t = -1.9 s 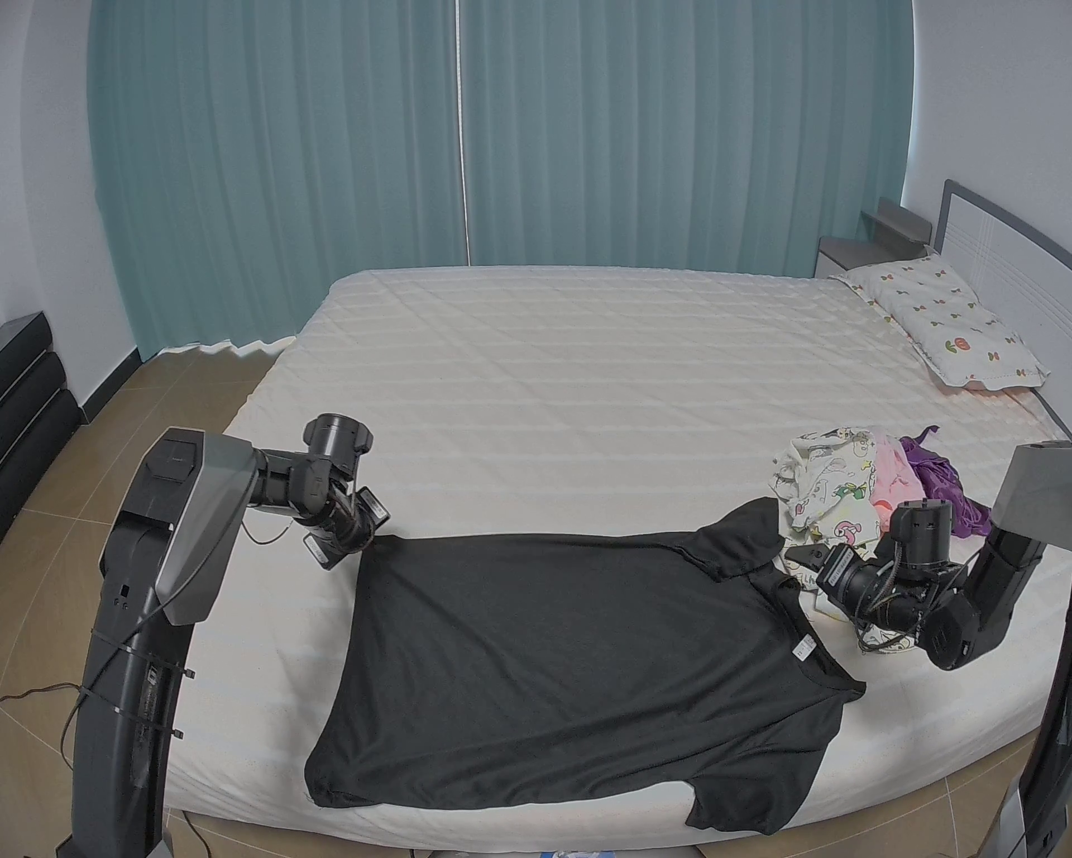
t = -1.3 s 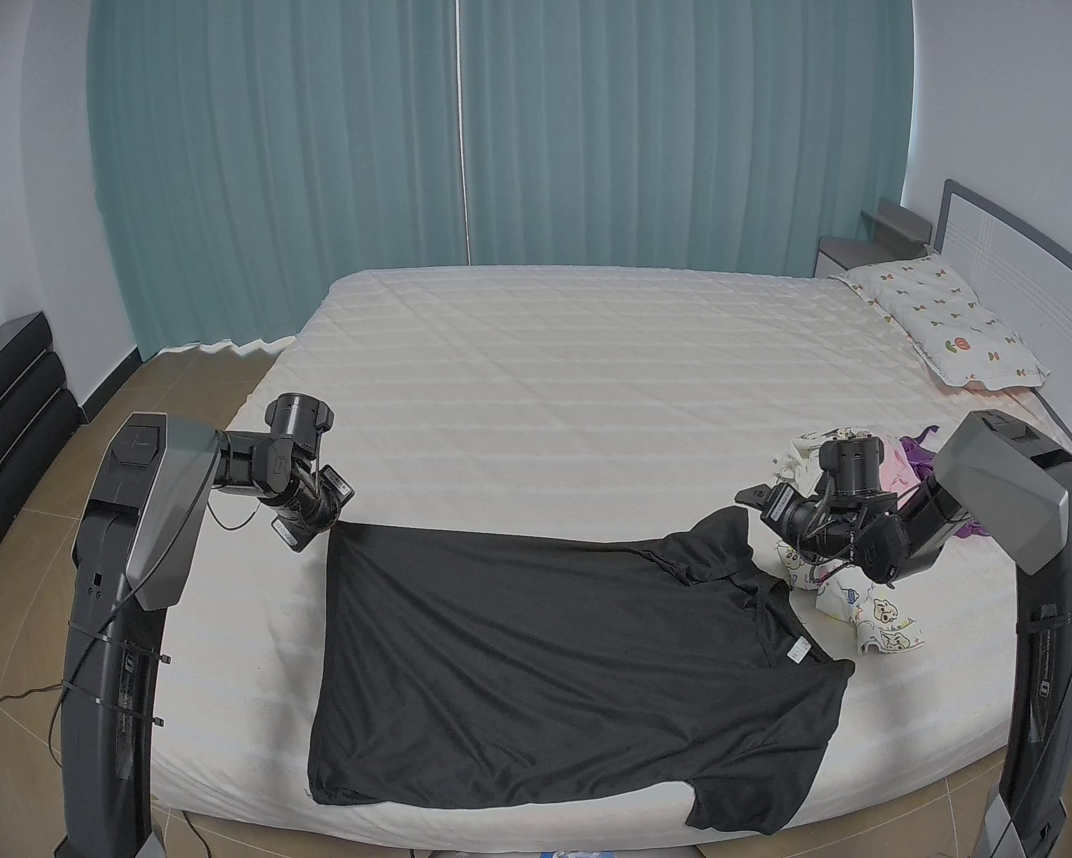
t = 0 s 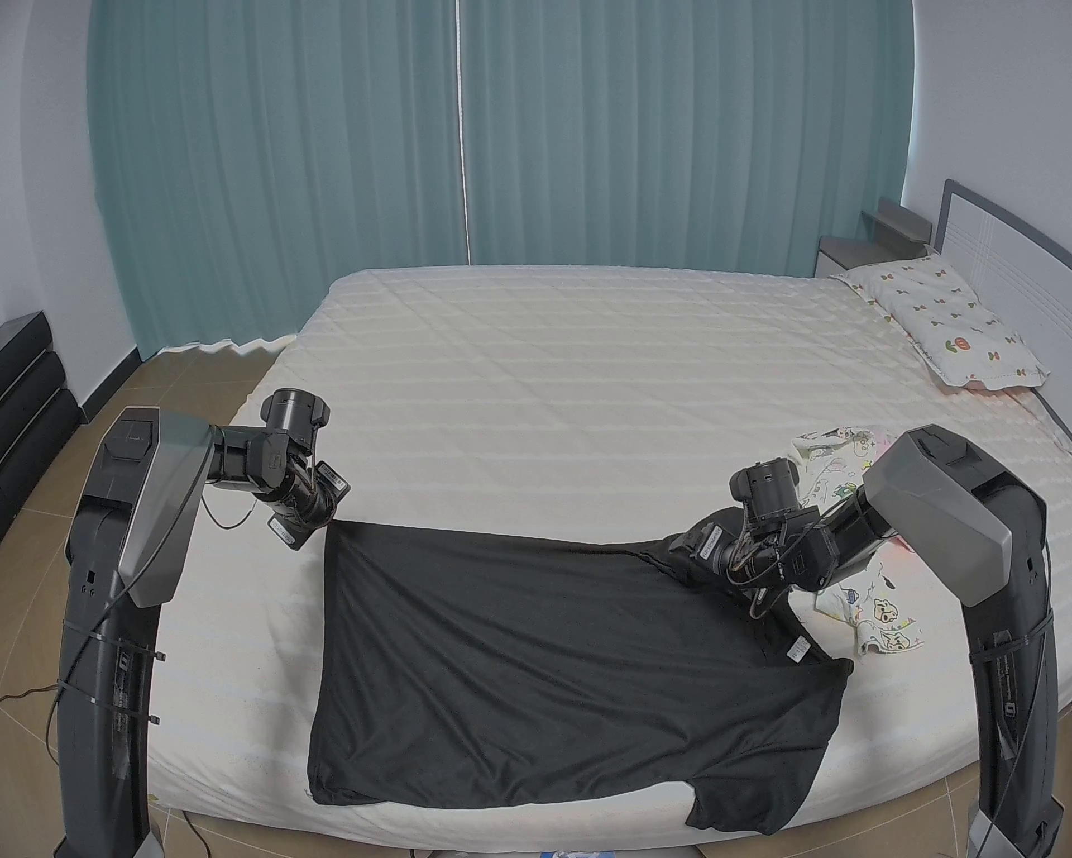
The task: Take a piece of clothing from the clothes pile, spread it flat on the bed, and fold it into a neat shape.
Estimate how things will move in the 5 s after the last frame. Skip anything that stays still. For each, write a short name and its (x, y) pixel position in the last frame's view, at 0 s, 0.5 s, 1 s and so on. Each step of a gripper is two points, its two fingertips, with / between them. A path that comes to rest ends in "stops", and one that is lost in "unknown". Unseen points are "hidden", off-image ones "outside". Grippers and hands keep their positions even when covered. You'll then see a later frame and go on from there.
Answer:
black T-shirt: (574, 665) (574, 665) (576, 662) (576, 660) (576, 660) (576, 660) (576, 660) (576, 660) (576, 655) (575, 647) (577, 634)
robot's left gripper: (326, 521)/(329, 518) (327, 520)/(329, 517) (327, 517)/(329, 514) (327, 517)/(330, 514) (327, 518)/(329, 516) (327, 518)/(330, 515) (329, 523)/(332, 520) (329, 518)/(331, 515) (326, 510)/(328, 507) (327, 504)/(330, 501) (325, 481)/(327, 478)
robot's right gripper: (677, 550)/(729, 588) (668, 504)/(714, 546) (696, 402)/(732, 446) (719, 472)/(765, 500) (677, 477)/(723, 511) (661, 499)/(707, 531) (659, 424)/(701, 458) (698, 452)/(740, 484) (718, 493)/(760, 523) (721, 511)/(733, 519) (756, 427)/(759, 429)

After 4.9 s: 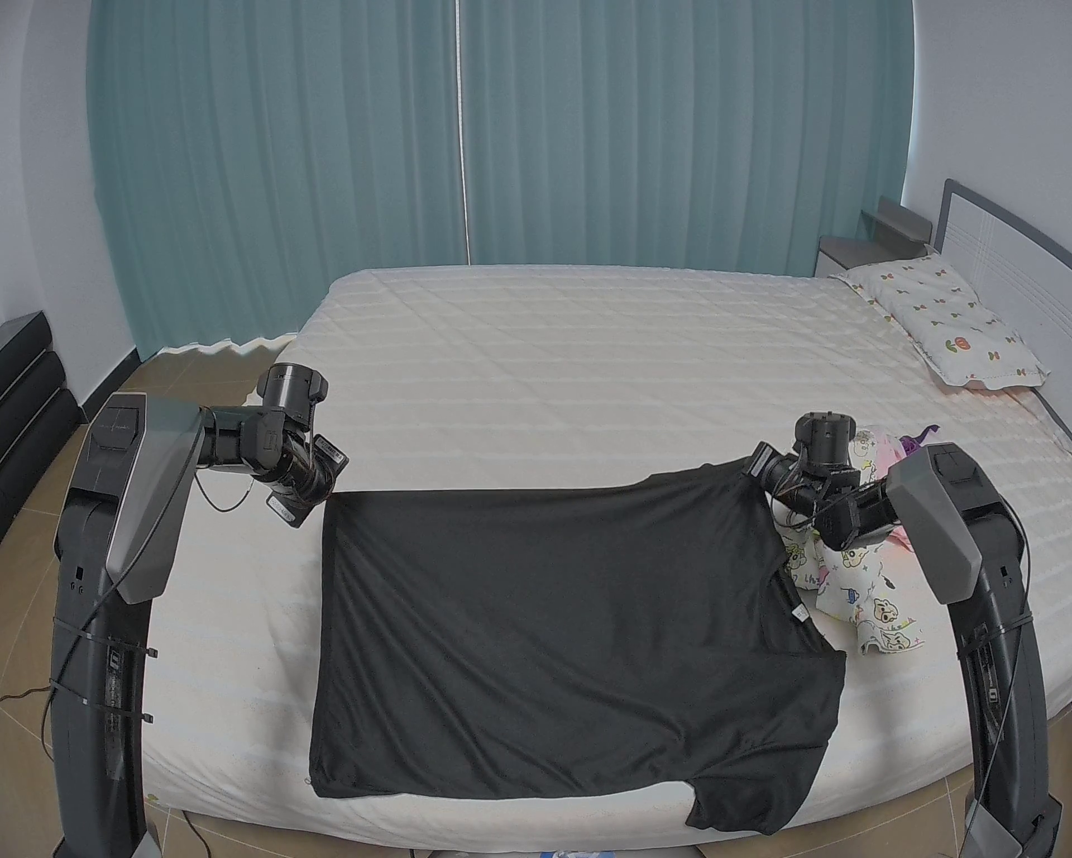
black T-shirt: (574, 640) (586, 612) (588, 633) (588, 635) (588, 635) (588, 630) (587, 624) (587, 618) stops
robot's left gripper: (325, 492)/(327, 489) (327, 476)/(330, 474) (334, 517)/(368, 484) (325, 528)/(371, 481) (319, 577)/(367, 524) (310, 673)/(359, 617) (313, 727)/(371, 679) (323, 721)/(388, 688) (325, 725)/(392, 698) (348, 720)/(351, 718) (324, 735)/(328, 734)
robot's right gripper: (753, 448)/(756, 450) (751, 398)/(754, 400) (731, 442)/(755, 458) (735, 435)/(778, 466) (749, 485)/(794, 518) (775, 563)/(819, 599) (798, 619)/(832, 666) (799, 627)/(834, 672) (800, 627)/(835, 672) (796, 634)/(832, 679) (795, 650)/(836, 688)

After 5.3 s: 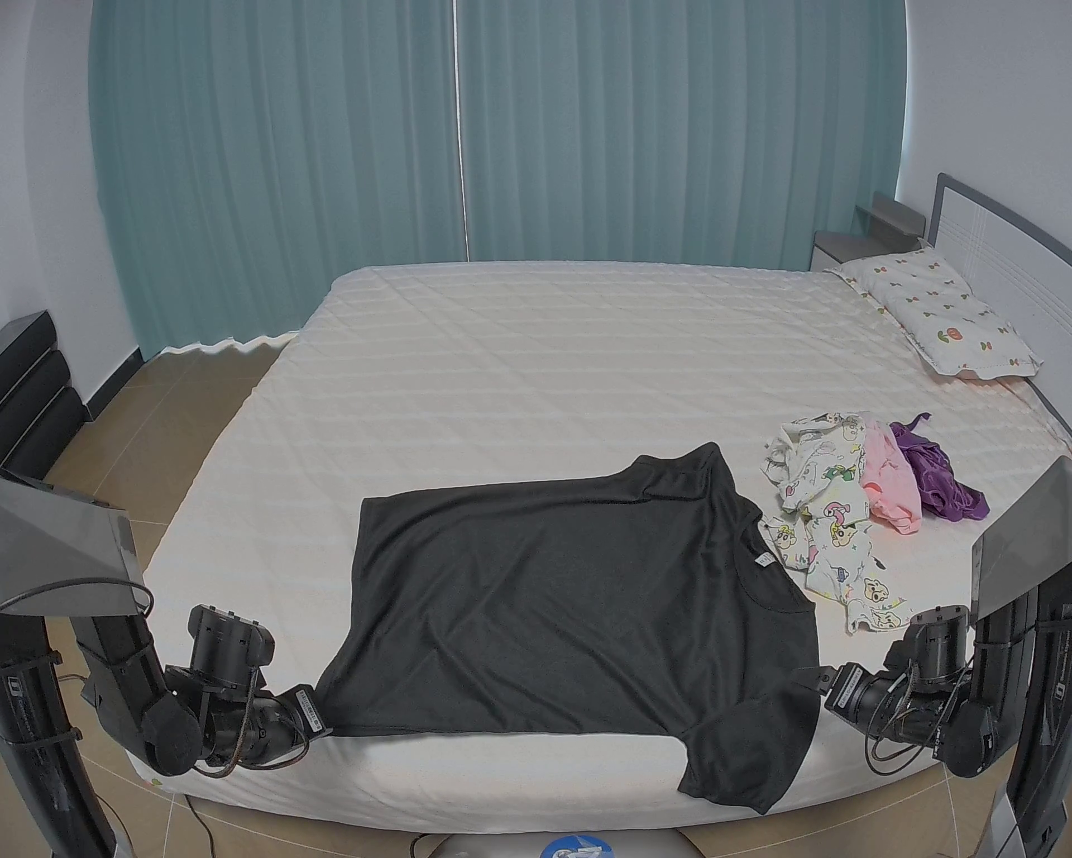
robot's left gripper: (321, 722)/(324, 720) (315, 711)/(318, 708) (315, 712)/(318, 710) (313, 704)/(316, 702) (315, 705)/(318, 702) (315, 705)/(318, 704) (315, 705)/(318, 704) (315, 705)/(318, 703) (315, 706)/(318, 704) (302, 706)/(305, 705) (304, 737)/(321, 732)
robot's right gripper: (796, 673)/(841, 705) (794, 660)/(838, 690) (797, 659)/(801, 662) (785, 618)/(795, 625) (790, 638)/(829, 664) (775, 733)/(823, 745) (757, 743)/(813, 744) (770, 752)/(796, 752) (812, 776)/(815, 776) (832, 800)/(836, 800) (842, 798)/(845, 798)

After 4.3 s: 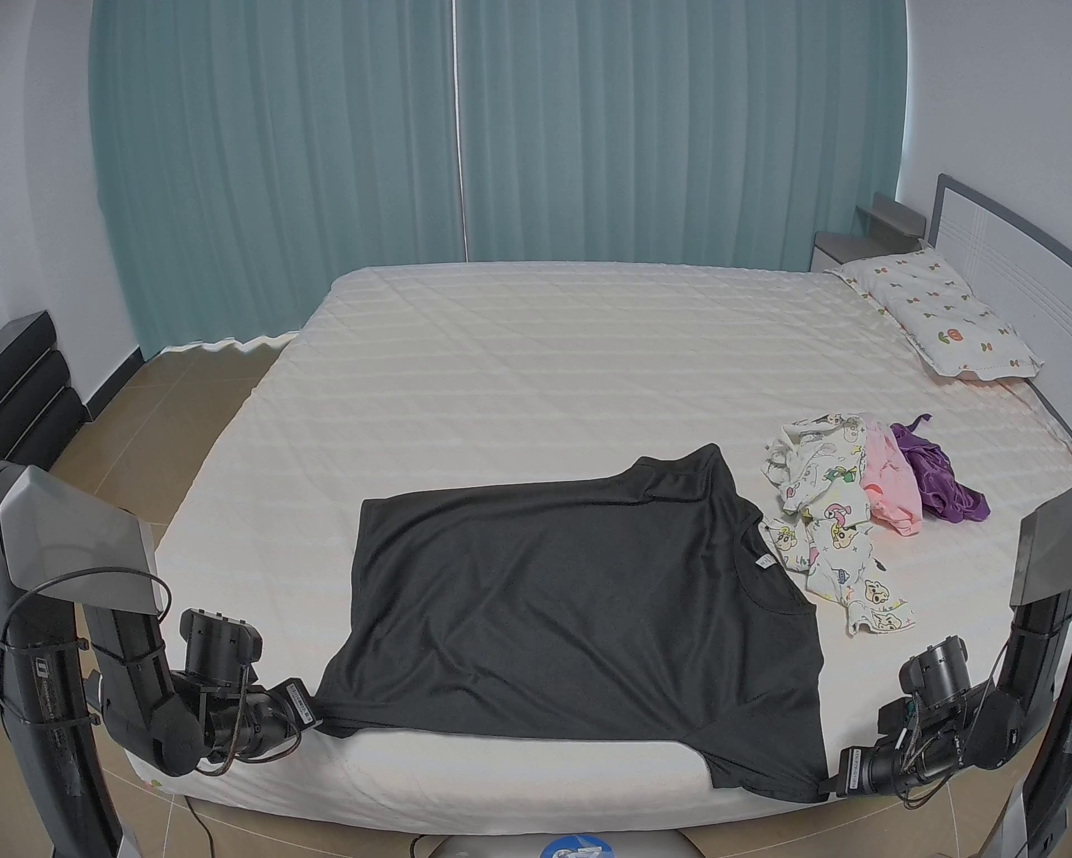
black T-shirt: (591, 617) (592, 622) (592, 628) (593, 633) (593, 636) (593, 638) (585, 655) (576, 671) (570, 674) (567, 652) (571, 639)
robot's left gripper: (309, 715)/(312, 713) (303, 711)/(307, 710) (279, 730)/(338, 708) (297, 729)/(352, 704) (308, 743)/(372, 725) (339, 754)/(343, 753) (317, 770)/(321, 770) (298, 796)/(302, 795) (291, 792)/(295, 792) (295, 716)/(298, 714) (292, 712)/(295, 709)
robot's right gripper: (824, 788)/(828, 788) (841, 798)/(844, 798) (843, 798)/(847, 798) (845, 795)/(849, 795) (844, 795)/(847, 795) (844, 797)/(847, 797) (847, 814)/(851, 814) (855, 832)/(859, 831) (863, 806)/(866, 805) (865, 696)/(868, 696) (857, 614)/(860, 614)

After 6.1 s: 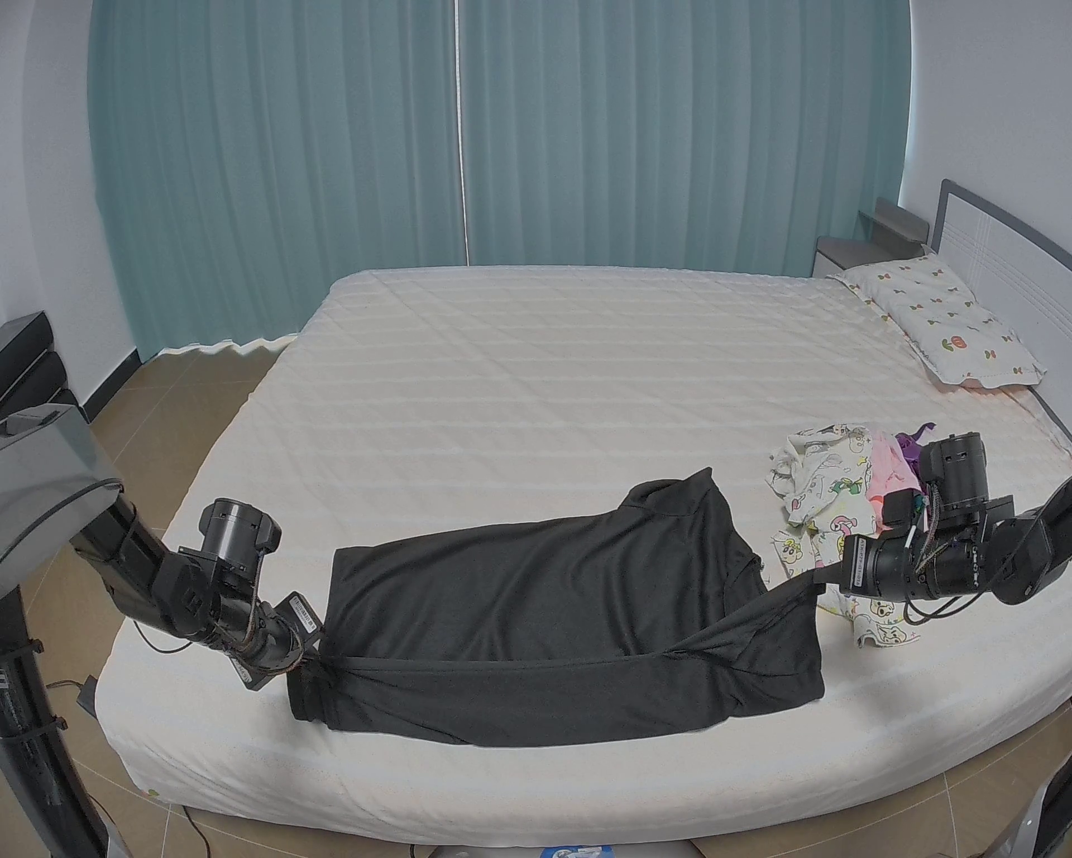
robot's left gripper: (314, 656)/(318, 653) (323, 656)/(329, 652) (298, 683)/(353, 634) stops
robot's right gripper: (814, 573)/(818, 574) (811, 598)/(814, 599) (806, 690)/(840, 692) (785, 658)/(843, 672) (740, 637)/(793, 658) (734, 643)/(789, 663) (764, 650)/(767, 651) (776, 620)/(779, 621) (746, 592)/(787, 611) (746, 606)/(786, 657) (722, 639)/(767, 688)

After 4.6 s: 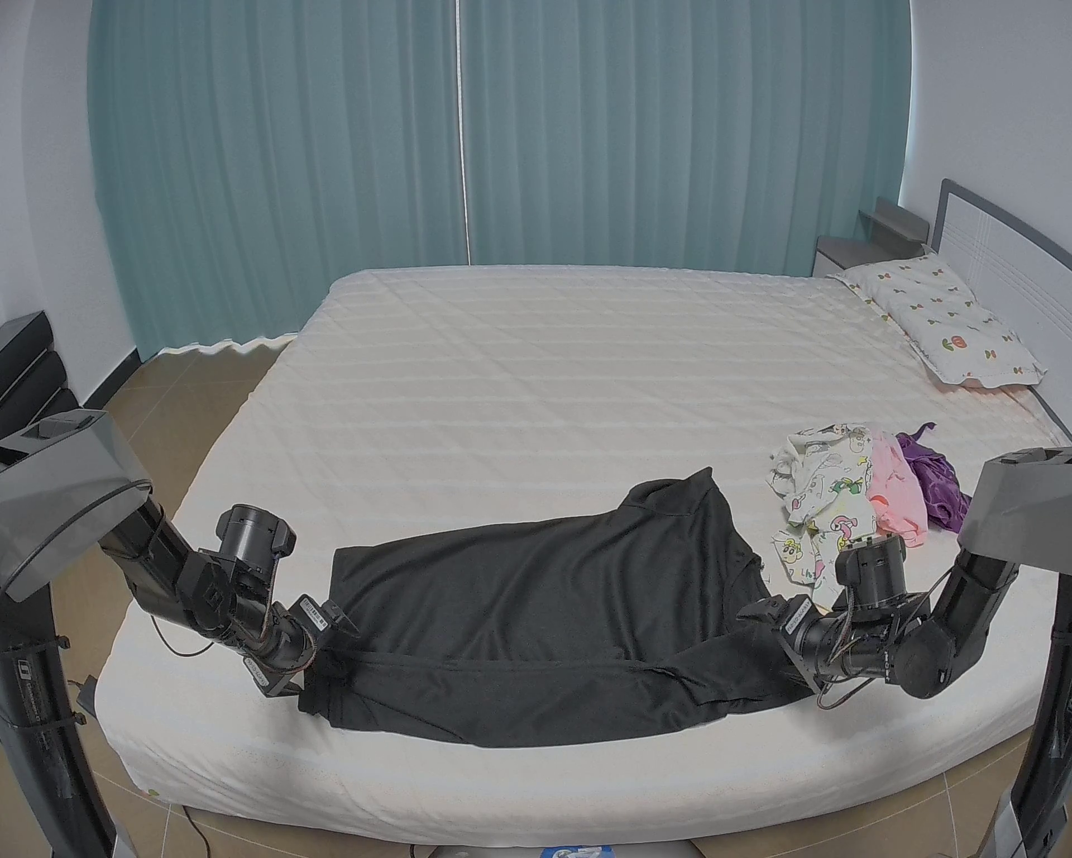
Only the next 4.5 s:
robot's left gripper: (303, 687)/(356, 633) (303, 688)/(355, 634) (303, 688)/(355, 634) (303, 688)/(355, 634) (303, 688)/(355, 634) (304, 688)/(357, 634) (283, 661)/(335, 604) (299, 665)/(357, 616) (309, 662)/(347, 633) (306, 635)/(309, 632)
robot's right gripper: (743, 614)/(782, 668) (720, 643)/(765, 691) (708, 651)/(757, 696) (738, 675)/(741, 677) (744, 680)/(747, 683) (712, 670)/(765, 710) (731, 621)/(783, 662) (739, 619)/(787, 661) (738, 627)/(787, 668) (738, 631)/(787, 671)

